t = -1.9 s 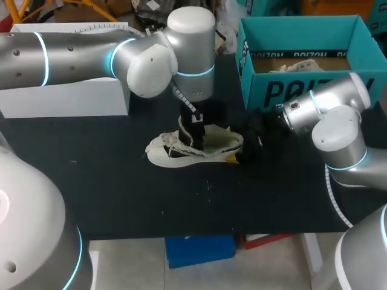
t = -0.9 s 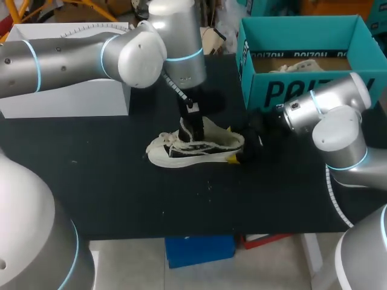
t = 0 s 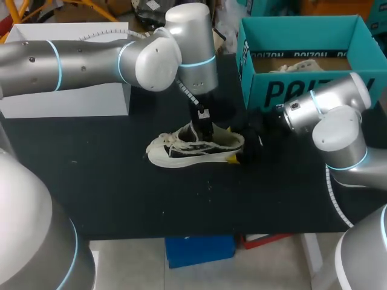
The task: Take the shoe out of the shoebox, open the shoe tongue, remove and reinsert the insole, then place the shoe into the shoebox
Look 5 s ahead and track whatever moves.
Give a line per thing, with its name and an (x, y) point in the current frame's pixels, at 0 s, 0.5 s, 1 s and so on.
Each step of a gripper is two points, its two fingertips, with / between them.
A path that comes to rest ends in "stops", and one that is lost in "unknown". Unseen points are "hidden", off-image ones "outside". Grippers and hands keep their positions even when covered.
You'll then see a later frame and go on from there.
robot's left gripper: (212, 154)/(212, 154) (212, 157)/(212, 157) (211, 152)/(212, 159) (206, 152)/(207, 158) (203, 151)/(204, 157) (199, 145)/(200, 152) (199, 148)/(199, 150) (203, 147)/(203, 149) (206, 142)/(207, 143) (215, 138)/(215, 146) (222, 135)/(222, 145)

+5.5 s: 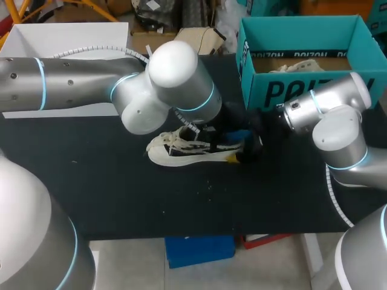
blue and white insole: (207, 141) (220, 136) (251, 118) (261, 109) (264, 107) (265, 97) (265, 82) (270, 66) (273, 58) (274, 55) (274, 55)
robot's left gripper: (227, 137)/(227, 139) (245, 133)/(245, 136) (273, 113)/(272, 116) (279, 104)/(279, 107) (279, 98)/(279, 101) (279, 86)/(280, 88) (270, 64)/(271, 66) (276, 50)/(276, 52) (281, 37)/(281, 39) stops
robot's right gripper: (225, 159)/(222, 140) (226, 159)/(223, 139) (226, 159)/(223, 140) (226, 159)/(223, 140) (226, 159)/(223, 140) (226, 159)/(223, 140) (226, 159)/(223, 140) (226, 159)/(223, 140) (226, 159)/(223, 140) (231, 160)/(225, 137) (247, 147)/(238, 122)

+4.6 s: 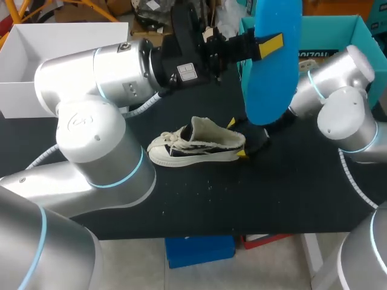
robot's right gripper: (234, 156)/(228, 133) (249, 146)/(239, 121) (247, 141)/(237, 116) (243, 139)/(233, 115) (237, 140)/(230, 117) (234, 142)/(228, 118) (229, 139)/(224, 115) (233, 145)/(227, 121) (234, 147)/(229, 124) (236, 153)/(231, 130) (236, 140)/(229, 116)

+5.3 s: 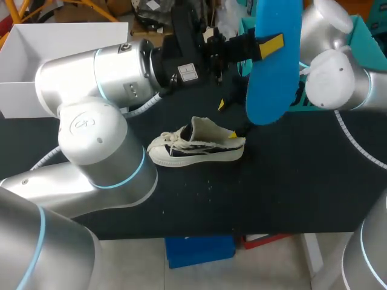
black and cream canvas sneaker: (197, 145) (197, 145) (197, 145) (197, 145) (197, 144) (199, 133) (201, 122) (203, 113) (204, 119) (205, 125) (207, 127)
robot's right gripper: (229, 138)/(220, 114) (218, 141)/(207, 119) (209, 139)/(201, 118) (205, 135)/(201, 125) (203, 130)/(203, 129) (213, 111)/(213, 110) (211, 101)/(212, 100) (211, 105)/(213, 104) (212, 112)/(214, 112) (212, 122)/(213, 122) (213, 124)/(219, 124)

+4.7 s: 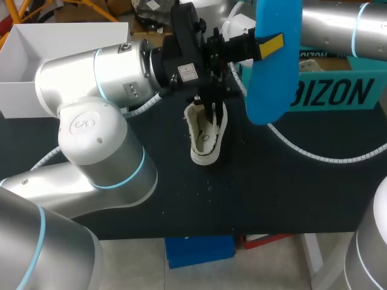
blue and white insole: (275, 55) (275, 55) (275, 55) (275, 55) (275, 55) (272, 62) (267, 79) (253, 84) (254, 100) (243, 111) (232, 122)
robot's left gripper: (281, 37)/(282, 39) (281, 37)/(282, 39) (281, 37)/(282, 39) (281, 37)/(282, 39) (281, 37)/(282, 39) (281, 37)/(282, 39) (277, 70)/(278, 73) (264, 78)/(264, 82) (264, 100)/(263, 103) (250, 116)/(249, 119) (241, 126)/(241, 129)
robot's right gripper: (214, 123)/(215, 123) (212, 117)/(227, 119) (214, 91)/(240, 102) (225, 88)/(246, 103) (233, 85)/(246, 106) (241, 87)/(244, 110) stops

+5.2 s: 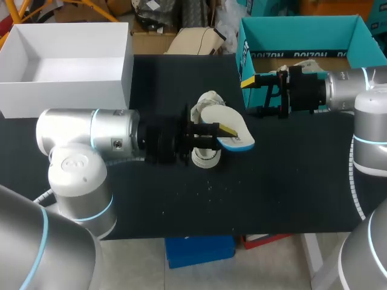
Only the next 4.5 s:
blue and white insole: (227, 127) (228, 133) (223, 134) (216, 126) (216, 119) (218, 115) stops
robot's left gripper: (236, 135)/(236, 138) (237, 145)/(236, 147) (229, 153)/(228, 155) (219, 144)/(219, 146) (221, 135)/(221, 136) (221, 132)/(221, 133) (221, 132)/(221, 133) (221, 132)/(221, 133) (221, 132)/(221, 133) (221, 126)/(218, 134)
robot's right gripper: (241, 87)/(243, 110) (241, 87)/(243, 110) (241, 87)/(243, 110) (240, 87)/(243, 110) (240, 87)/(243, 110) (237, 85)/(239, 107) (226, 88)/(227, 110) (220, 94)/(220, 111) (217, 103)/(217, 106) (217, 103)/(217, 104)

